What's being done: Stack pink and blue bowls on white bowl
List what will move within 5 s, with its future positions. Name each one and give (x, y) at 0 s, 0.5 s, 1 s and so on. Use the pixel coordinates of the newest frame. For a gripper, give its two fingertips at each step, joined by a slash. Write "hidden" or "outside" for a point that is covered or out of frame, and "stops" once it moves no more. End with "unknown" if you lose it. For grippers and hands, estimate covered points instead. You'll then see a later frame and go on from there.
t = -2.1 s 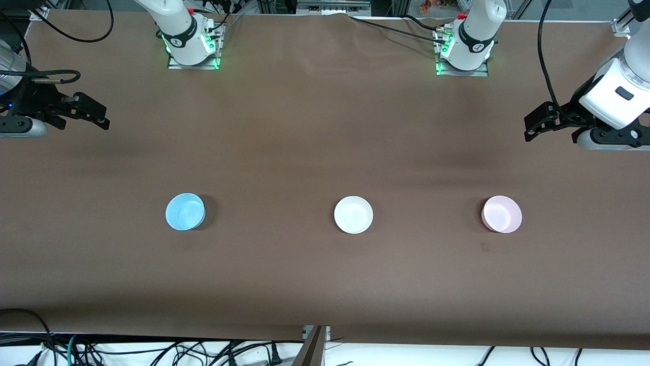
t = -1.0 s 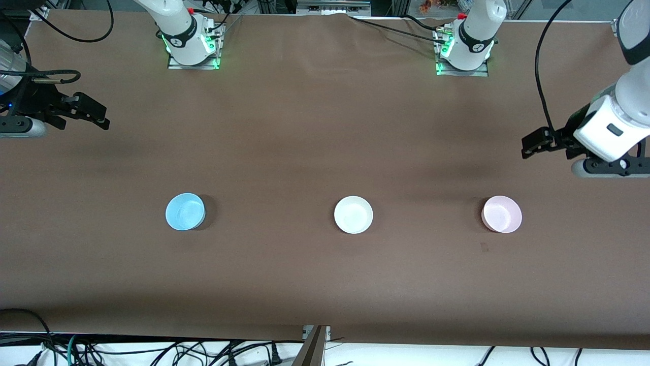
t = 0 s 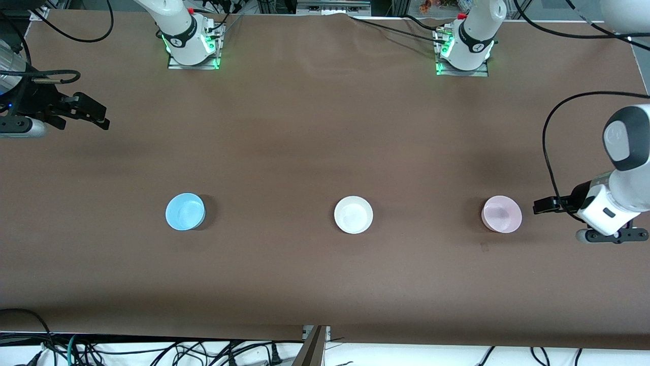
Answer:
robot's left gripper: (535, 210)/(569, 209) (528, 211)/(559, 212) (527, 213)/(557, 215) (514, 212)/(542, 214) (512, 211)/(540, 212) (508, 210)/(534, 212) (508, 210)/(532, 211) (507, 210)/(528, 212) stops

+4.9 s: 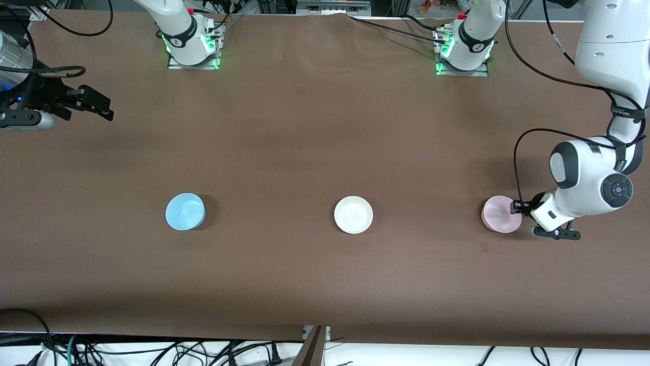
pink bowl: (502, 215) (502, 214) (501, 210) (501, 207) (501, 208) (502, 209) (504, 211) (492, 213) (470, 215) (441, 213) (405, 208)
robot's left gripper: (511, 211)/(525, 213) (512, 211)/(522, 212) (513, 211)/(521, 212) (516, 211)/(519, 212) (518, 212)/(518, 212) (518, 212)/(519, 212) (521, 213)/(522, 213) (515, 213)/(515, 213) (486, 212)/(487, 212) (457, 209)/(457, 208) (418, 201)/(419, 201)
robot's right gripper: (71, 117)/(110, 117) (71, 117)/(110, 118) (71, 118)/(109, 119) (72, 120)/(111, 121) (79, 129)/(116, 129) (80, 135)/(117, 136) (67, 136)/(107, 135) (62, 128)/(102, 127) stops

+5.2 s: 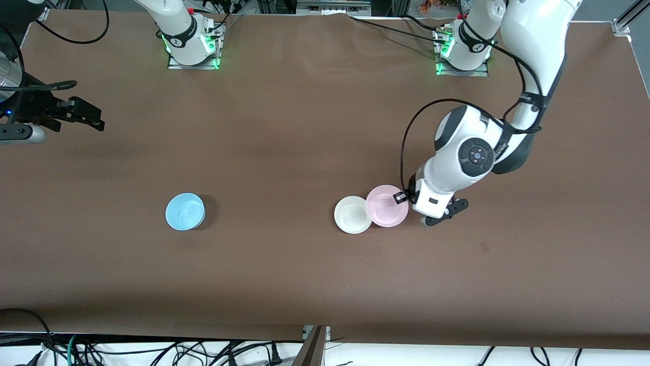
pink bowl: (387, 205) (368, 210) (357, 208) (353, 211) stops
robot's left gripper: (403, 197)/(403, 197) (382, 200)/(383, 200) (370, 198)/(370, 197) (366, 201)/(367, 201) (366, 201)/(367, 201) (366, 201)/(367, 201) (365, 201)/(367, 200) (363, 203)/(369, 199) (364, 206)/(368, 203) (366, 207)/(368, 205) (370, 213)/(371, 212)
robot's right gripper: (61, 127)/(101, 127) (60, 128)/(100, 127) (60, 128)/(100, 127) (60, 128)/(100, 128) (60, 128)/(100, 128) (61, 129)/(101, 128) (77, 143)/(115, 143) (91, 158)/(126, 158) (123, 190)/(153, 190) (127, 194)/(155, 195) (135, 194)/(161, 196)

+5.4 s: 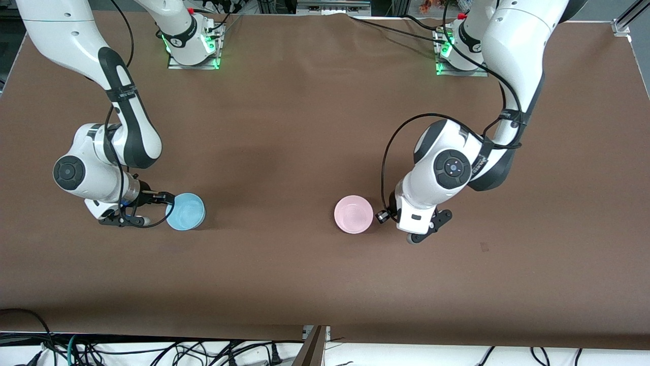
blue bowl: (185, 211) (185, 212) (186, 212) (198, 213) (233, 215) (318, 191) (348, 198) (350, 208) stops
robot's left gripper: (385, 214)/(385, 214) (414, 214)/(414, 214) (453, 204)/(454, 203) (499, 192)/(499, 192) (539, 159)/(540, 159) (570, 127)/(570, 127) (546, 143)/(546, 143) (539, 152)/(539, 152) (537, 147)/(540, 146) (522, 149)/(550, 147) (517, 146)/(557, 145)
robot's right gripper: (149, 201)/(170, 202) (159, 203)/(172, 204) (164, 208)/(171, 208) (169, 213)/(169, 213) (212, 214)/(213, 214) (300, 188)/(300, 188) (327, 197)/(328, 197) (331, 205)/(331, 205) stops

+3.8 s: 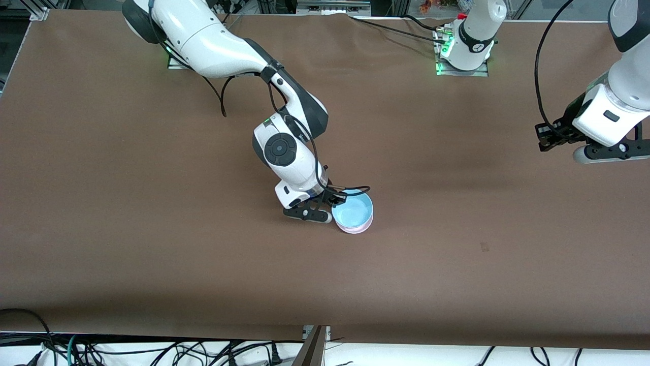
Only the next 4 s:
robot's left gripper: (541, 147)/(541, 147) (528, 148)/(547, 147) (515, 148)/(554, 147) (520, 144)/(559, 143) (518, 144)/(559, 143) (513, 143)/(553, 143) (506, 144)/(546, 145) (517, 158)/(558, 157) (526, 162)/(567, 161)
robot's right gripper: (332, 205)/(333, 205) (334, 207)/(335, 207) (333, 208)/(334, 208) (332, 207)/(334, 208) (321, 207)/(340, 210) (258, 219)/(287, 228) (137, 183)/(171, 191) (91, 118)/(128, 121) (74, 113)/(113, 114)

